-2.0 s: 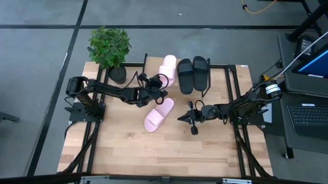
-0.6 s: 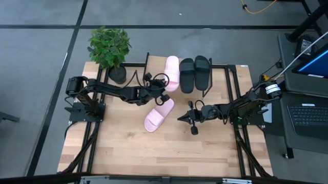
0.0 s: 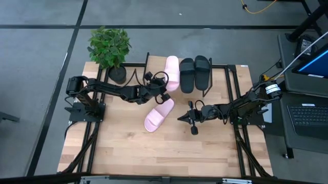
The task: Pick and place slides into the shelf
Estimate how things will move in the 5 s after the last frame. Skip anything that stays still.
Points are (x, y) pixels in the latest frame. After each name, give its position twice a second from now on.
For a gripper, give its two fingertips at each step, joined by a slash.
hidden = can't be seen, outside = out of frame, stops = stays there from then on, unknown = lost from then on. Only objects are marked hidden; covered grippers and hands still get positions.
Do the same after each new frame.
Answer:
robot's left gripper: (165, 78)/(168, 81) (166, 79)/(169, 83) (164, 77)/(167, 80) (164, 77)/(167, 81) (152, 87)/(154, 91) (146, 104)/(148, 108) (144, 116)/(146, 120) (149, 116)/(150, 121) stops

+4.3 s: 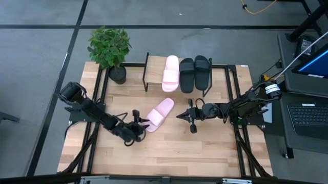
pink slide sandal: (171, 74) (171, 74) (171, 74) (171, 74) (171, 74) (171, 74) (171, 74) (171, 74) (171, 71) (171, 69) (171, 67)
pink slide sandal: (159, 115) (159, 114) (160, 114) (160, 113) (161, 113) (161, 113) (161, 113) (158, 116) (154, 107) (153, 96) (153, 86)
robot's left gripper: (150, 121)/(150, 125) (150, 118)/(150, 122) (151, 116)/(150, 120) (152, 114)/(151, 118) (152, 112)/(152, 116) (153, 114)/(153, 116) (152, 115)/(152, 115) (149, 116)/(149, 116) (141, 107)/(141, 107) (147, 101)/(147, 101) (143, 90)/(143, 90)

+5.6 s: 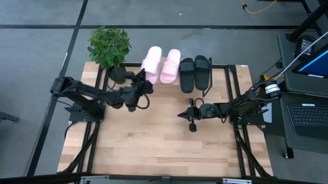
pink slide sandal: (151, 65) (151, 64) (155, 67) (159, 70) stops
robot's left gripper: (144, 69)/(144, 69) (147, 67)/(147, 67) (150, 70)/(150, 70) (155, 75)/(155, 75) (154, 73)/(154, 73) (154, 74)/(155, 74) (156, 75)/(156, 76) (156, 75)/(158, 78) (156, 73)/(158, 76) (159, 76)/(160, 80) (159, 78)/(160, 82)

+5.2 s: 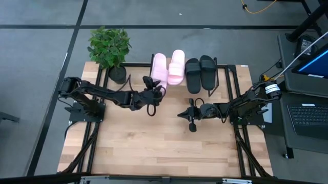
robot's left gripper: (161, 81)/(161, 85) (161, 81)/(162, 85) (150, 77)/(152, 81) (150, 77)/(150, 78) (151, 81)/(151, 81) (154, 83)/(154, 83) (153, 78)/(153, 78) (151, 86)/(151, 86) (143, 92)/(143, 92) (133, 101)/(133, 101) (133, 105)/(133, 105)
robot's right gripper: (178, 116)/(178, 116) (178, 116)/(178, 116) (178, 116)/(178, 116) (178, 116)/(178, 115) (178, 116)/(178, 115) (178, 116)/(178, 115) (178, 116)/(178, 115) (178, 115)/(178, 114) (197, 106)/(197, 106) (209, 106)/(209, 105) (208, 108)/(208, 108)

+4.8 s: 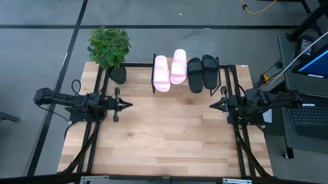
robot's right gripper: (210, 107)/(210, 107) (205, 112)/(205, 111) (205, 115)/(205, 115) (205, 112)/(205, 111) (205, 112)/(205, 111) (207, 106)/(207, 105) (206, 101)/(206, 100) stops

